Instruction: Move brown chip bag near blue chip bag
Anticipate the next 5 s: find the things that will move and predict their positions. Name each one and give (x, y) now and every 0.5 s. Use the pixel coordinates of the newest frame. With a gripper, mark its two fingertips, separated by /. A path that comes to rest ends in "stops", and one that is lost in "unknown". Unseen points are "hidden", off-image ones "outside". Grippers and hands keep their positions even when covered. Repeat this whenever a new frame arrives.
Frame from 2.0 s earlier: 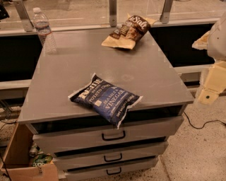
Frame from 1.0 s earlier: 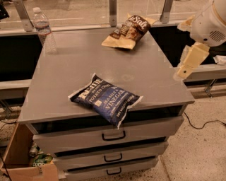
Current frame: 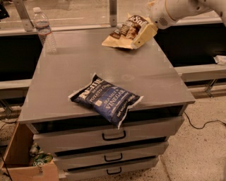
robot gripper: (133, 47)/(136, 39) (122, 40)/(125, 33) (116, 37)/(118, 30) (115, 37)/(117, 30) (118, 39)/(118, 31) (122, 40)/(121, 32) (125, 36)/(124, 32) (126, 31)/(125, 29) (126, 30)/(126, 28) (128, 30)/(127, 27) (132, 30)/(131, 26)

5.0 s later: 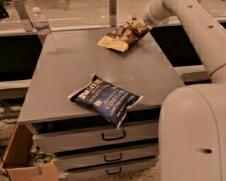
brown chip bag: (126, 35) (126, 35) (126, 35) (126, 35) (126, 35) (126, 35) (125, 35) (125, 33) (125, 33) (122, 32) (120, 32)
robot gripper: (132, 30)/(131, 26) (134, 36)/(131, 26) (131, 39)/(129, 26) (127, 38)/(127, 25) (123, 36)/(125, 24) (125, 36)/(126, 26) (129, 35)/(128, 28) (130, 34)/(130, 30) (131, 31)/(131, 29) (128, 27)/(128, 25) (125, 24)/(125, 22)

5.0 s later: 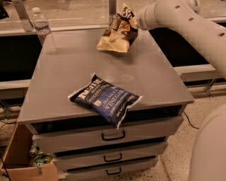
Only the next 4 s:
brown chip bag: (120, 32) (121, 38) (119, 46) (118, 53) (118, 59) (118, 63) stops
robot gripper: (125, 24)/(125, 22) (126, 30)/(126, 28) (125, 37)/(125, 34) (124, 44)/(124, 41) (124, 49)/(124, 47) (123, 54)/(123, 49) (121, 59)/(121, 51) (124, 60)/(126, 48) (144, 53)/(144, 44)

